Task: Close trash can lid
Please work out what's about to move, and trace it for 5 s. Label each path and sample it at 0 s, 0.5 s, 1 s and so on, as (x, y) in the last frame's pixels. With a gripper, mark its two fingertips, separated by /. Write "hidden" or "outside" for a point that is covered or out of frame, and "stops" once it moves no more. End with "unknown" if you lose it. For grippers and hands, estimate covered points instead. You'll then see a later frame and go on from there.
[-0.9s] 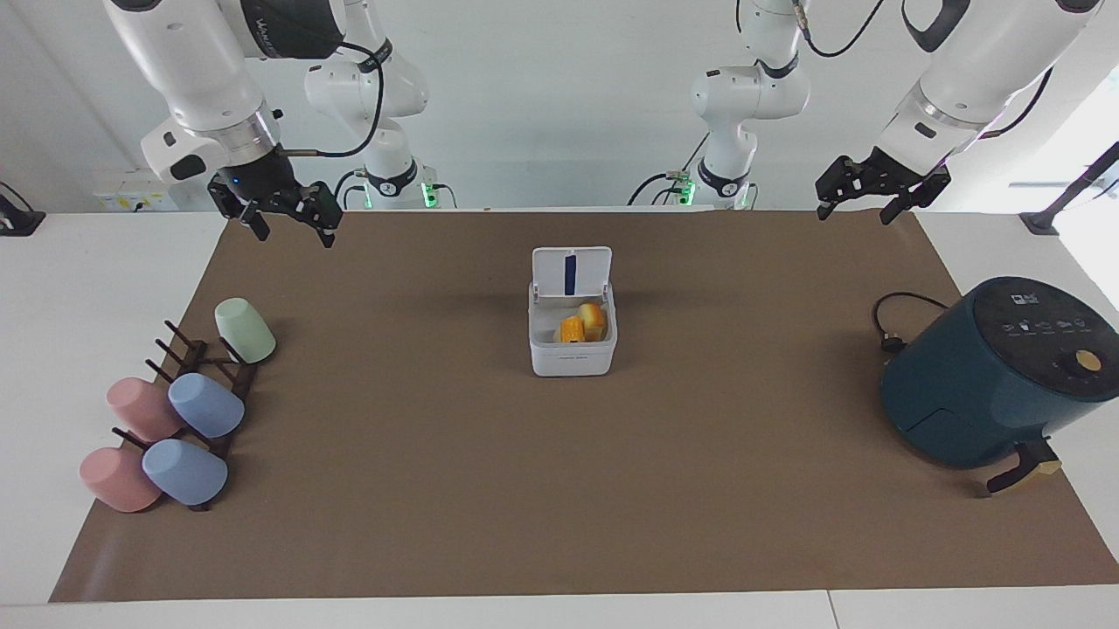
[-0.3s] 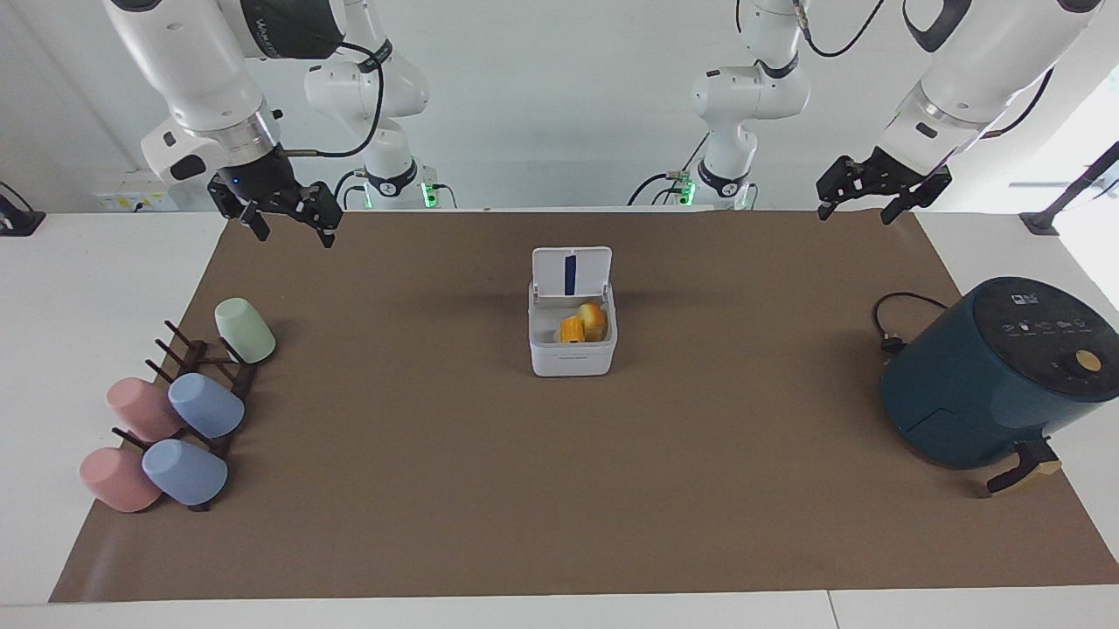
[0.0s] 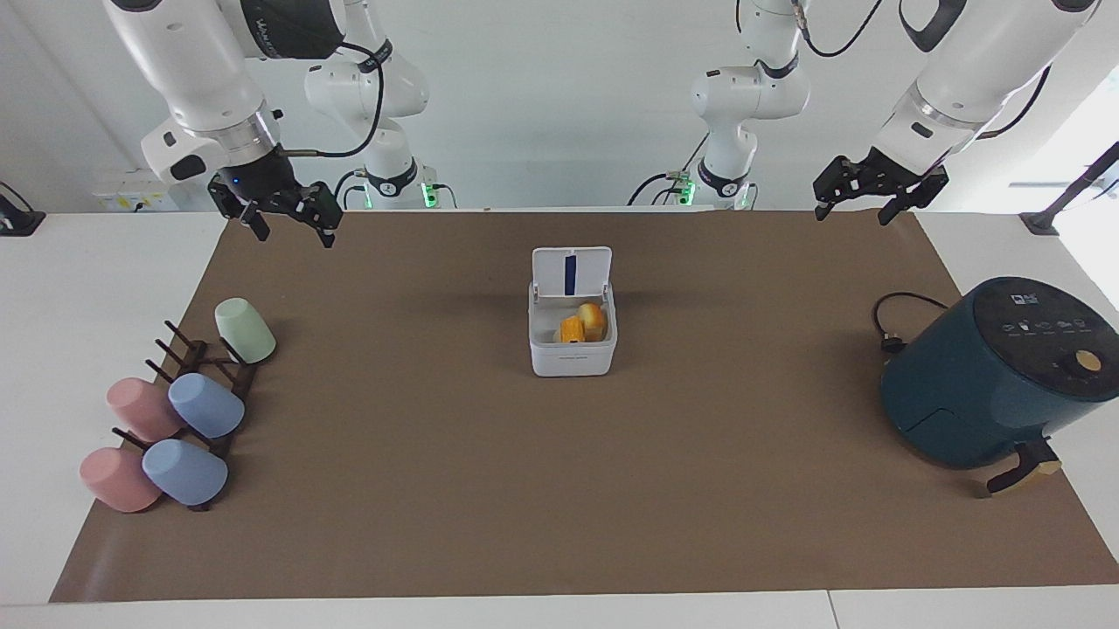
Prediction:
white trash can lid: (570, 273) (570, 273) (570, 273) (571, 275) (572, 284) (572, 299) (572, 310) stops
robot's left gripper: (824, 216)/(883, 220) (677, 219)/(711, 222) (586, 205)/(587, 206) (573, 250)/(574, 250) (586, 280)/(587, 280) (580, 314)/(581, 314) (581, 333)/(581, 333) (580, 336)/(581, 336) (581, 333)/(582, 333) (622, 309)/(623, 309) (762, 256)/(795, 257)

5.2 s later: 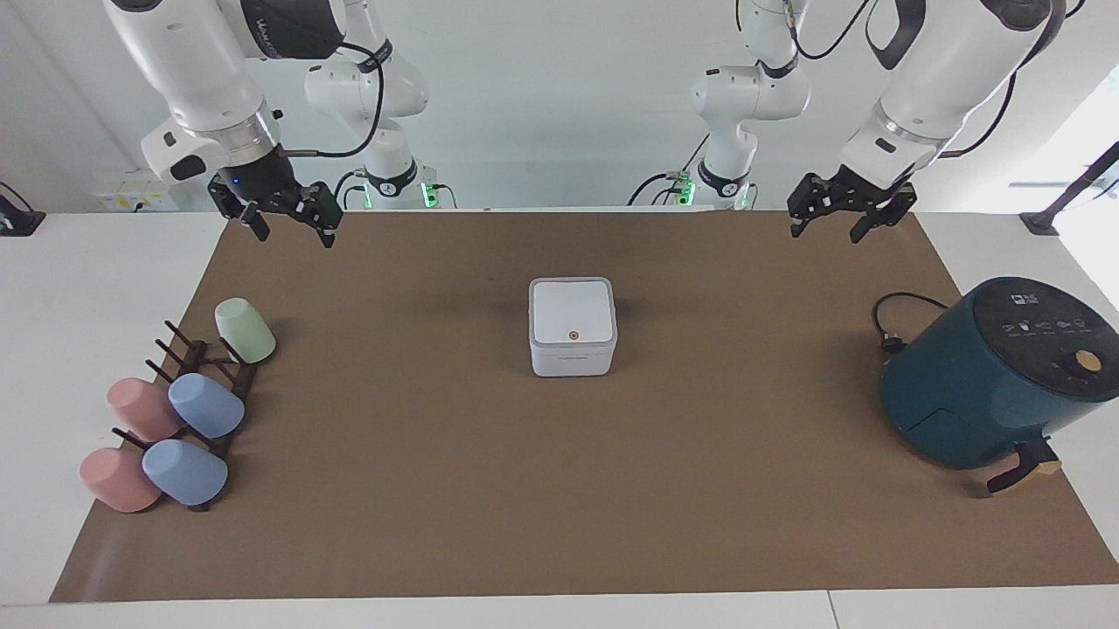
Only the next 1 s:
robot's left gripper: (798, 235)/(851, 239) (813, 204)/(873, 208) (815, 204)/(875, 208)

